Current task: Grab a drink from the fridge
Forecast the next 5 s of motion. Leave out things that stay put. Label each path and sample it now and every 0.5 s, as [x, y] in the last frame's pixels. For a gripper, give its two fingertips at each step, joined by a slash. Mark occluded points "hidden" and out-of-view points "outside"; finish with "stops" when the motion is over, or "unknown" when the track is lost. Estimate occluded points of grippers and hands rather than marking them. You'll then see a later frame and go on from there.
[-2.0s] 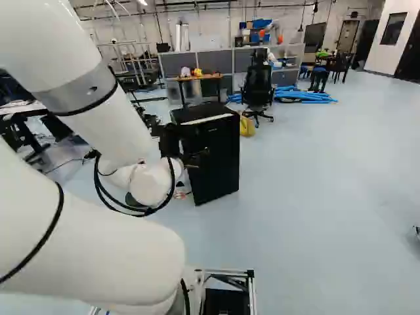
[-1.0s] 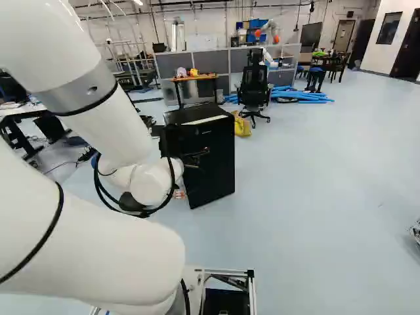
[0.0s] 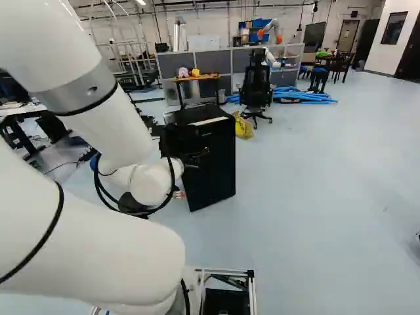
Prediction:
black mini fridge door: [208, 165] [210, 166] [211, 168] [215, 170] [218, 172] [222, 175] [227, 177] [232, 180] stops

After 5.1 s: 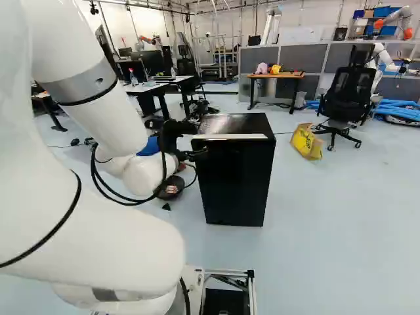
robot's right gripper: [181, 146]/[209, 150] [180, 144]/[207, 150] [179, 143]/[205, 149] [179, 143]/[203, 149] [178, 143]/[202, 149] [181, 144]/[203, 150] [186, 146]/[205, 153] [190, 145]/[207, 154] [191, 143]/[207, 153] [192, 141]/[207, 151] [194, 141]/[210, 152]

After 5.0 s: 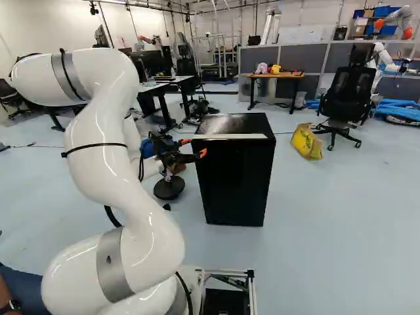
black mini fridge door: [234, 180] [234, 180] [234, 180] [234, 181] [234, 182] [234, 183] [234, 186] [234, 189] [235, 192] [236, 196] [238, 200]
robot's right gripper: [194, 141]/[210, 152] [197, 141]/[212, 152] [197, 142]/[213, 152] [197, 143]/[212, 153] [196, 144]/[212, 155] [197, 146]/[213, 157] [200, 149]/[215, 161] [204, 153]/[218, 166] [208, 158]/[220, 173] [212, 164]/[222, 181] [216, 171]/[223, 191]

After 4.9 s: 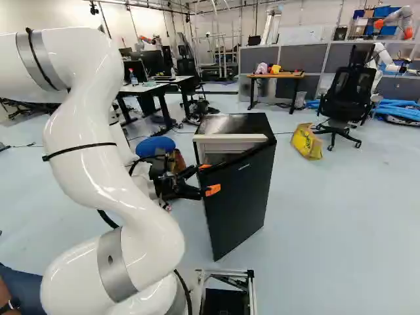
black mini fridge door: [238, 199] [241, 203] [245, 207] [249, 211] [255, 213] [260, 216] [268, 217] [276, 219] [286, 218] [296, 216] [305, 214]
robot's right gripper: [215, 170]/[223, 189] [222, 176]/[225, 200] [230, 186]/[225, 215] [238, 188]/[228, 218] [248, 189]/[234, 220] [259, 191]/[241, 221] [273, 191]/[251, 219] [288, 192]/[262, 218] [301, 194]/[272, 218] [315, 194]/[285, 216] [331, 191]/[301, 214]

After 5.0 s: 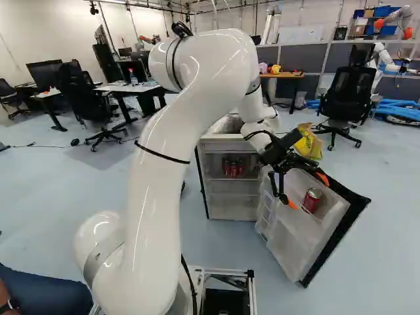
robot's right gripper: [331, 191]/[301, 214] [330, 188]/[305, 214] [324, 179]/[310, 210] [311, 171]/[311, 202] [294, 163]/[305, 192] [275, 157]/[293, 181] [252, 154]/[275, 172] [235, 152]/[260, 164] [220, 156]/[246, 162] [213, 161]/[239, 165] [215, 165]/[239, 169]

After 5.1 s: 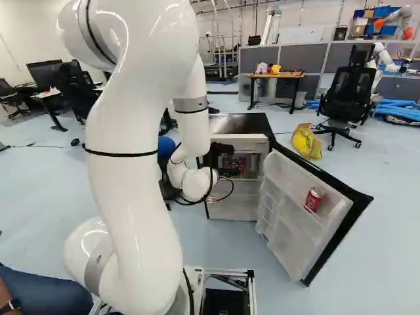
robot's right gripper: [215, 165]/[239, 169] [216, 167]/[239, 170] [219, 167]/[241, 171] [219, 172]/[241, 175] [220, 175]/[240, 178] [221, 174]/[241, 178] [223, 173]/[243, 176] [226, 171]/[245, 175] [227, 170]/[246, 174] [229, 170]/[244, 173] [230, 170]/[243, 172]

